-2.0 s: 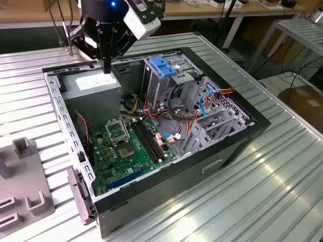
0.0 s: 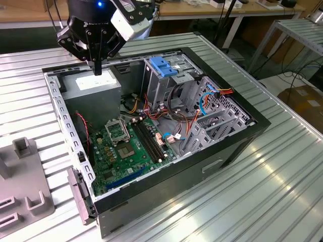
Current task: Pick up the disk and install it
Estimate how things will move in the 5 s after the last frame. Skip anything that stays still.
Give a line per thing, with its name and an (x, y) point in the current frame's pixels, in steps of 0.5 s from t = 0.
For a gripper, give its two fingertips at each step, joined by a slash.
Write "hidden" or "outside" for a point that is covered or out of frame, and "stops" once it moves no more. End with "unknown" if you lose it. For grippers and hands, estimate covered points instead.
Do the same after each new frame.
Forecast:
gripper: (99, 75)/(99, 75) (97, 75)/(97, 75) (95, 76)/(95, 76) (93, 76)/(93, 76) (90, 76)/(90, 77) (88, 77)/(88, 77) (86, 77)/(86, 77) (83, 78)/(83, 78) (80, 79)/(80, 79) (77, 79)/(77, 79) (73, 80)/(73, 80)

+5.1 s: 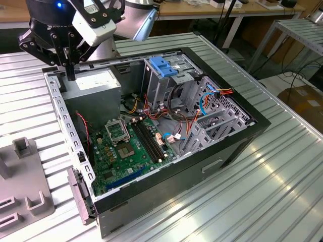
gripper: (73, 80)/(73, 80) (70, 81)/(70, 81) (66, 82)/(66, 82) (62, 83)/(62, 83) (59, 83)/(59, 83) (55, 84)/(55, 84) (52, 85)/(51, 85) (48, 86)/(48, 86) (45, 86)/(44, 86) (41, 87)/(41, 87) (37, 88)/(37, 88)

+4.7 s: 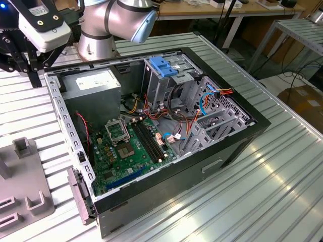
gripper: (39, 87)/(39, 87) (34, 89)/(34, 89) (29, 90)/(29, 90) (24, 91)/(24, 91) (21, 91)/(21, 91) (14, 93)/(14, 93) (7, 94)/(7, 94) (1, 96)/(1, 96) outside outside outside

